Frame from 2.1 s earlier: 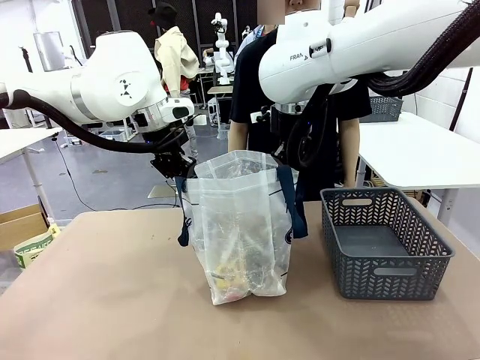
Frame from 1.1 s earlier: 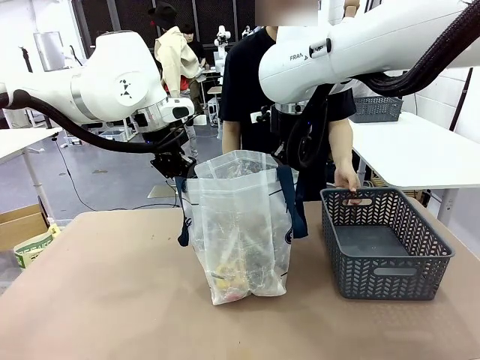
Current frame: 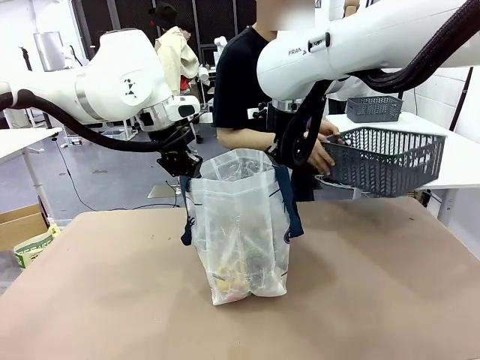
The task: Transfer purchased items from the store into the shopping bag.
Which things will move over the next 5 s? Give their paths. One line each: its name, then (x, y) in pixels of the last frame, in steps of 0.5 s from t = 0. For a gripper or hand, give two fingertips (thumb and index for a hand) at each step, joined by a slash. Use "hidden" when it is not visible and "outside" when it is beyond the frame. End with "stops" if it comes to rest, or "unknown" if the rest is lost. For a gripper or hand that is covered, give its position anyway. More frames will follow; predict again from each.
dark gray plastic basket: (383, 160) (403, 133) (426, 134) (435, 137) stops
hand on the left: (328, 141)/(335, 164) (362, 132)/(374, 147) (401, 131)/(413, 143) (419, 131)/(431, 144) (407, 137)/(417, 150) (356, 164)/(358, 169) (327, 198)/(323, 208) (323, 199)/(318, 208) stops
hand on the right: (337, 133)/(343, 143) (354, 122)/(359, 121) (380, 122)/(387, 122) (392, 121)/(399, 122) (384, 123)/(391, 124) (347, 137)/(353, 131) outside outside outside (361, 107)/(362, 102) (364, 112)/(367, 107)
robot's left gripper: (195, 191)/(195, 191) (209, 188)/(209, 188) (210, 188)/(209, 188) (207, 186)/(207, 186) (207, 186)/(207, 187) (221, 182)/(221, 183) (226, 182)/(226, 182) (232, 184)/(231, 184) (238, 182)/(238, 182) (240, 181)/(240, 181) (246, 177)/(237, 182)
robot's right gripper: (283, 178)/(282, 179) (270, 179)/(269, 179) (269, 179)/(268, 179) (262, 180)/(261, 180) (261, 182)/(260, 182) (256, 176)/(256, 175) (256, 176)/(255, 176) stops

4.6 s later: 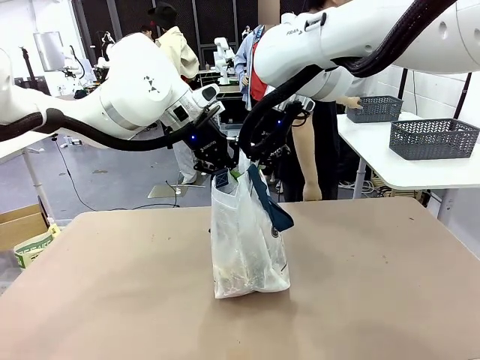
dark gray plastic basket: (374, 109) (381, 115) (388, 121) (395, 122) (402, 123) stops
hand on the left: (321, 199)/(317, 208) (323, 198)/(319, 206) (326, 197)/(321, 205) (326, 197)/(321, 205) (326, 197)/(322, 205) (324, 199)/(320, 207) (321, 199)/(316, 208) (318, 199)/(313, 207) (317, 199)/(312, 208) (321, 200)/(317, 209) (334, 200)/(330, 209)
hand on the right: (361, 107)/(362, 102) (365, 114)/(368, 108) (368, 118)/(372, 113) (367, 116)/(371, 112) (365, 114)/(370, 110) outside outside outside outside outside outside
robot's left gripper: (240, 181)/(240, 181) (248, 175)/(237, 182) (254, 167)/(231, 183) (256, 166)/(230, 186) (257, 166)/(231, 186) (256, 174)/(230, 191) (252, 184)/(225, 195) (249, 190)/(235, 195) (241, 193)/(240, 193) stops
robot's right gripper: (252, 176)/(252, 176) (252, 176)/(251, 176) (252, 177)/(251, 176) (251, 178)/(250, 177) (249, 178)/(248, 177) (245, 177)/(244, 176) stops

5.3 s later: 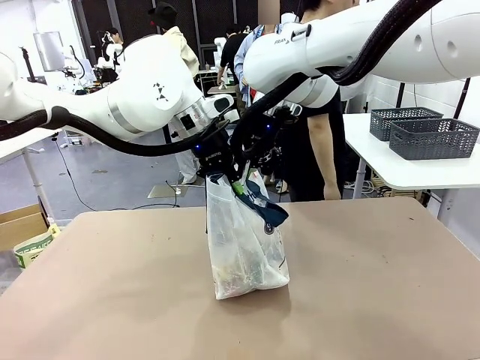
translucent shopping bag with blue handles: (245, 227) (245, 227) (245, 227) (245, 227) (245, 227) (245, 227) (245, 227) (245, 227) (245, 227) (242, 223) (219, 206)
hand on the left: (341, 199)/(337, 208) (346, 198)/(342, 206) (347, 197)/(343, 205) (346, 197)/(342, 205) (348, 197)/(344, 205) (350, 196)/(346, 205) (354, 196)/(350, 204) stops
robot's left gripper: (241, 194)/(240, 194) (241, 194)/(240, 194) (241, 194)/(240, 194) (241, 194)/(240, 194) (241, 194)/(241, 194) (241, 194)/(241, 194) (241, 194)/(241, 194) (241, 194)/(241, 194) (241, 194)/(241, 194) (241, 194)/(241, 194) (219, 165)/(218, 166)
robot's right gripper: (245, 179)/(238, 176) (261, 169)/(238, 159) (292, 165)/(261, 149) (333, 171)/(299, 177) (342, 159)/(311, 170) (339, 162)/(308, 173) (319, 144)/(295, 149) (306, 140)/(291, 142) (316, 133)/(303, 137) stops

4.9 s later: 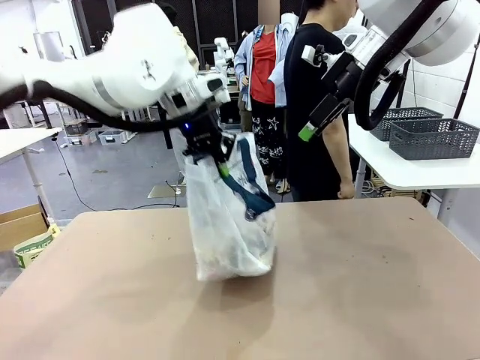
translucent shopping bag with blue handles: (230, 209) (176, 193) (132, 180) (127, 182) (123, 184) (115, 170) (76, 169) (70, 178) (65, 186) (59, 195) (55, 200)
robot's left gripper: (227, 176)/(227, 177) (181, 132)/(180, 132) (126, 140)/(125, 140) (127, 144)/(127, 144) (127, 144)/(126, 144) (103, 130)/(103, 130) (73, 133)/(73, 132) (63, 146)/(62, 146) (65, 153)/(64, 153) (55, 166)/(55, 166) (47, 172)/(47, 172)

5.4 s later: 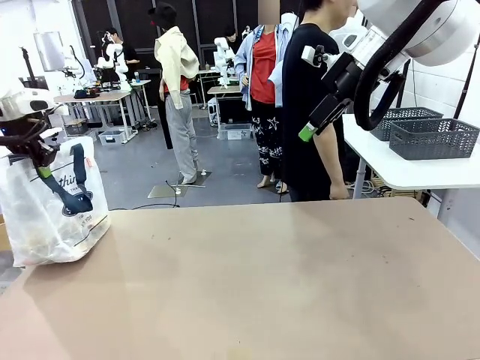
translucent shopping bag with blue handles: (51, 203) (52, 209) (52, 211) (50, 211) (46, 213) stops
robot's left gripper: (45, 177)/(45, 177) (45, 184)/(44, 184) (45, 185)/(44, 185) (43, 186)/(42, 186) (35, 189)/(34, 189) (34, 193)/(33, 193) (36, 193)/(32, 191) (41, 189)/(28, 184) (43, 186)/(23, 178) (41, 185)/(21, 178) (44, 164)/(29, 158)

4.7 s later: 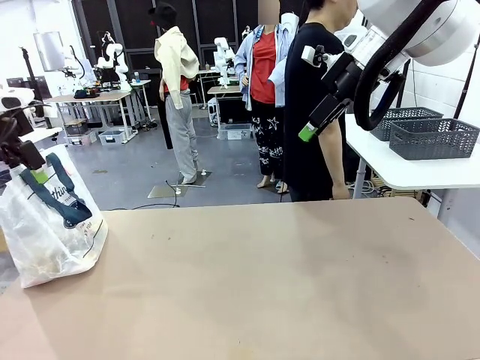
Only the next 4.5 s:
robot's left gripper: (42, 181)/(22, 175) (46, 153)/(37, 144) (55, 155)/(67, 143) (64, 140)/(77, 129) (70, 136)/(82, 127) stops

